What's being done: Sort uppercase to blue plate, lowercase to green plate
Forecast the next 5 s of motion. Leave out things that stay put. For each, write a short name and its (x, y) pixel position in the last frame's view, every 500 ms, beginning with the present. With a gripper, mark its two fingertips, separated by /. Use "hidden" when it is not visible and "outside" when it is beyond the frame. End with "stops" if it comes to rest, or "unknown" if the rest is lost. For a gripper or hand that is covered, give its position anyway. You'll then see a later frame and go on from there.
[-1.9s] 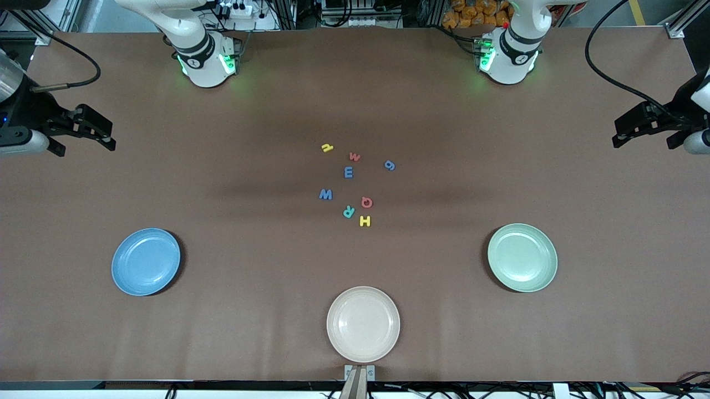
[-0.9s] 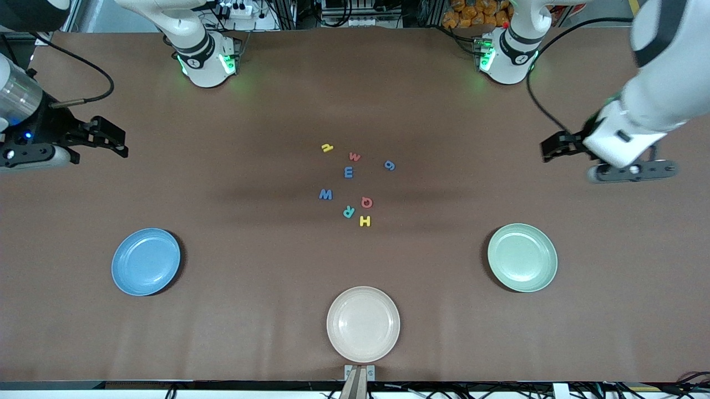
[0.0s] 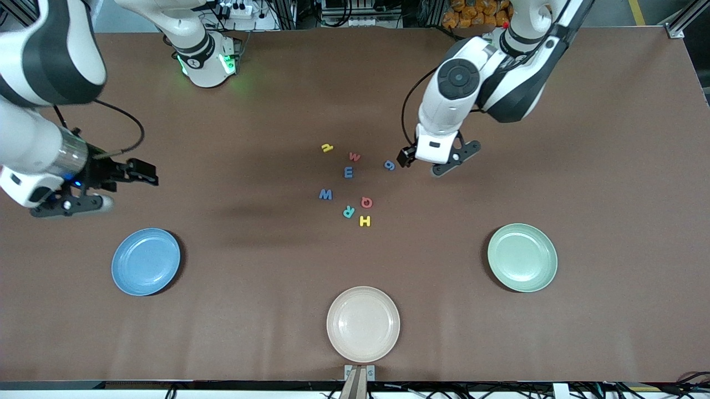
robot's left gripper: (407, 164)/(434, 147) (387, 161)/(410, 145) (381, 172)/(399, 157) (383, 171)/(398, 159) (384, 170)/(397, 160) (385, 171)/(397, 161) (386, 173)/(395, 166) (405, 198)/(411, 193) (454, 229)/(460, 225) (500, 244)/(507, 242) (523, 248)/(534, 246)
robot's right gripper: (118, 188)/(157, 182) (149, 201)/(185, 194) (155, 205)/(190, 198) (171, 214)/(205, 208) (217, 221)/(249, 216) (256, 210)/(288, 207) (246, 214)/(278, 212) (258, 213)/(289, 212) (300, 200)/(329, 200) (308, 193)/(335, 193) (313, 191)/(340, 191)

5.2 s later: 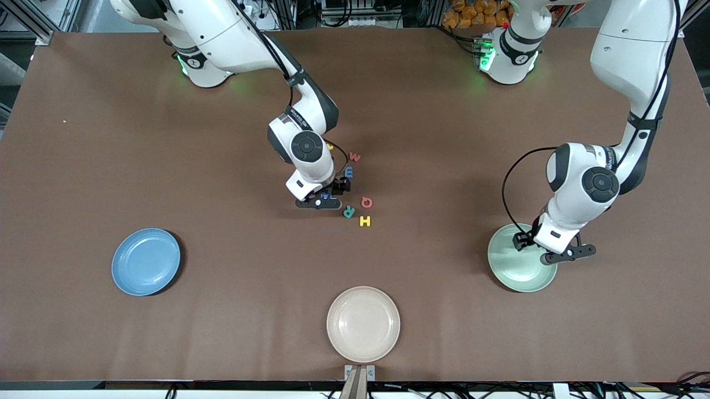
blue uppercase letter M: (325, 194) (324, 195) (324, 195) hidden hidden hidden hidden (149, 280) (149, 280) hidden hidden
robot's left gripper: (519, 249)/(537, 245) (504, 246)/(534, 240) (444, 231)/(472, 220) (391, 204)/(418, 190) (359, 180)/(388, 174) (341, 175)/(362, 173) (341, 178)/(359, 178) (338, 175)/(355, 175) (340, 174)/(355, 173) (342, 172)/(350, 172) (356, 186)/(364, 185)
robot's right gripper: (313, 191)/(340, 191) (311, 192)/(339, 193) (319, 193)/(332, 194) (309, 203)/(321, 204) (242, 235)/(255, 234) (163, 261)/(177, 256) (118, 275)/(134, 268) (116, 281)/(150, 265) (130, 281)/(164, 266) (133, 280)/(166, 266) (140, 279)/(174, 266)

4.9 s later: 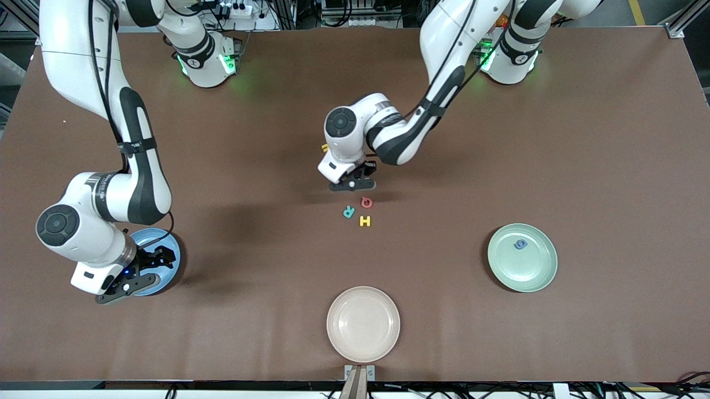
robot's left gripper: (351, 179)/(359, 178) (427, 216)/(436, 214) (530, 240)/(540, 240) (526, 247)/(542, 247) (521, 250)/(556, 250) (505, 238)/(541, 237) (443, 219)/(478, 214) (398, 201)/(430, 194) (399, 203)/(431, 196) (392, 199)/(423, 191) (354, 183)/(382, 171)
robot's right gripper: (136, 280)/(170, 266) (175, 273)/(209, 266) (257, 243)/(288, 246) (312, 208)/(339, 219) (335, 203)/(359, 215) (338, 204)/(363, 216) (334, 204)/(358, 216) (335, 205)/(357, 217) (342, 213)/(349, 217) (298, 233)/(307, 236) (200, 261)/(210, 261)

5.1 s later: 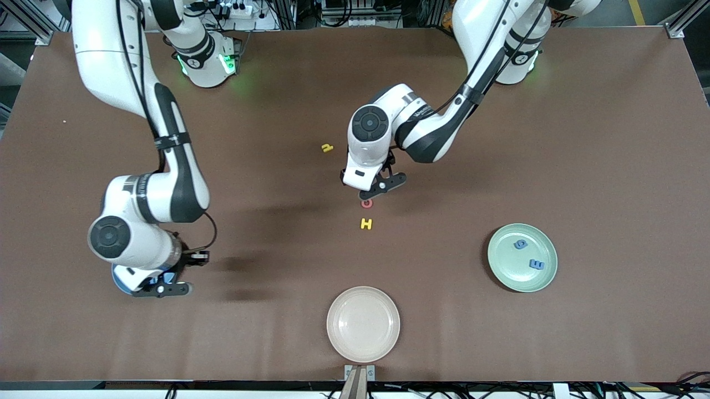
robot's left gripper: (353, 182)/(380, 169) (352, 175)/(373, 156) (347, 167)/(364, 146) (349, 163)/(364, 143) (349, 164)/(362, 146) (350, 163)/(361, 147) (350, 163)/(361, 148) (352, 160)/(357, 154) (364, 179)/(369, 173) (430, 216)/(436, 211) (497, 238)/(505, 234)
robot's right gripper: (190, 263)/(200, 262) (142, 266)/(153, 262) (128, 268)/(153, 257) (149, 268)/(181, 256) (168, 265)/(201, 256) (180, 264)/(213, 258) (199, 264)/(231, 262) (220, 259)/(252, 261) (236, 256)/(268, 257) (279, 242)/(309, 247) (337, 211)/(366, 210)

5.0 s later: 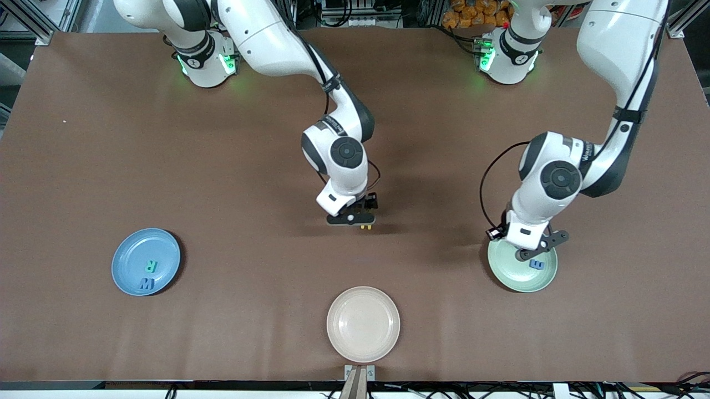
robot's left gripper: (496, 238)/(504, 234) (519, 244)/(529, 241) (512, 251)/(540, 240) (489, 229)/(521, 218) (483, 216)/(516, 205) (495, 210)/(531, 199) (528, 198)/(567, 190) (532, 182)/(572, 176) (461, 184)/(499, 181) (368, 167)/(403, 170) (333, 144)/(360, 155)
robot's right gripper: (337, 212)/(365, 211) (353, 200)/(379, 192) (351, 207)/(377, 197) (354, 209)/(380, 197) (355, 208)/(379, 196) (364, 205)/(373, 200) (344, 220)/(354, 216) (257, 254)/(269, 252) (149, 273)/(162, 270) (117, 261)/(138, 260) (121, 272)/(152, 270)

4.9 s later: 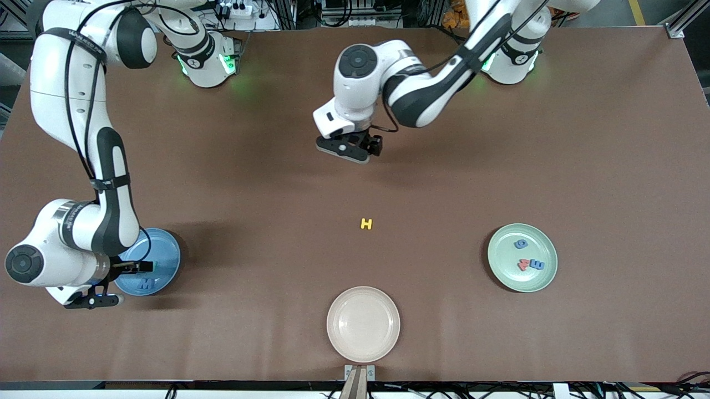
yellow lowercase letter h: hidden hidden (327, 147) (327, 147) (327, 147) (327, 147) (327, 147) (329, 155) (369, 181) hidden hidden
robot's left gripper: (336, 147)/(366, 156) (324, 136)/(344, 151) (322, 137)/(335, 154) (320, 135)/(331, 152) (320, 135)/(330, 152) (320, 137)/(329, 151) (322, 140)/(328, 151) (323, 148)/(326, 154) (363, 179)/(369, 184) (464, 223)/(473, 226) (503, 246)/(513, 247)
robot's right gripper: (118, 270)/(149, 268) (142, 276)/(173, 273) (158, 283)/(190, 279) (163, 284)/(195, 279) (167, 284)/(199, 278) (179, 283)/(211, 279) (180, 284)/(212, 280) (184, 283)/(216, 280) (240, 269)/(271, 270) (313, 234)/(342, 235) (344, 221)/(373, 225)

